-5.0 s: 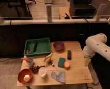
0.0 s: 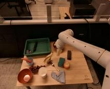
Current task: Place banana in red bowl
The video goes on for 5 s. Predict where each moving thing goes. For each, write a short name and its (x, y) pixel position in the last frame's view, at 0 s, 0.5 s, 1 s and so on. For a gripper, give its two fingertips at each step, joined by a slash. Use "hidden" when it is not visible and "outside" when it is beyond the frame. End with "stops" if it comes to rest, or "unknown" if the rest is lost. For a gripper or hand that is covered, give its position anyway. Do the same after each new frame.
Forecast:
robot's right gripper: (57, 54)/(54, 44) (55, 54)/(52, 43) (53, 53)/(50, 44) (52, 54)/(49, 45) (51, 54)/(48, 47) (49, 54)/(46, 48) (45, 52)/(45, 51) (44, 51)/(43, 51) (42, 51)/(42, 51) (40, 54)/(39, 51) (41, 56)/(38, 48)

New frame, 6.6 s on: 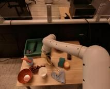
yellow banana: (48, 61) (47, 58) (42, 55) (35, 57) (30, 62) (26, 68) (24, 74) (25, 79) (24, 79) (24, 82) (24, 82)
robot's right gripper: (41, 57)/(43, 52) (41, 54)/(41, 53) (35, 54)/(35, 53) (29, 56)/(29, 55) (23, 62)/(22, 62) (15, 66)/(14, 66) (16, 75)/(15, 73) (20, 84)/(13, 76) (20, 84)/(9, 74) (23, 83)/(13, 72) (23, 83)/(14, 71)

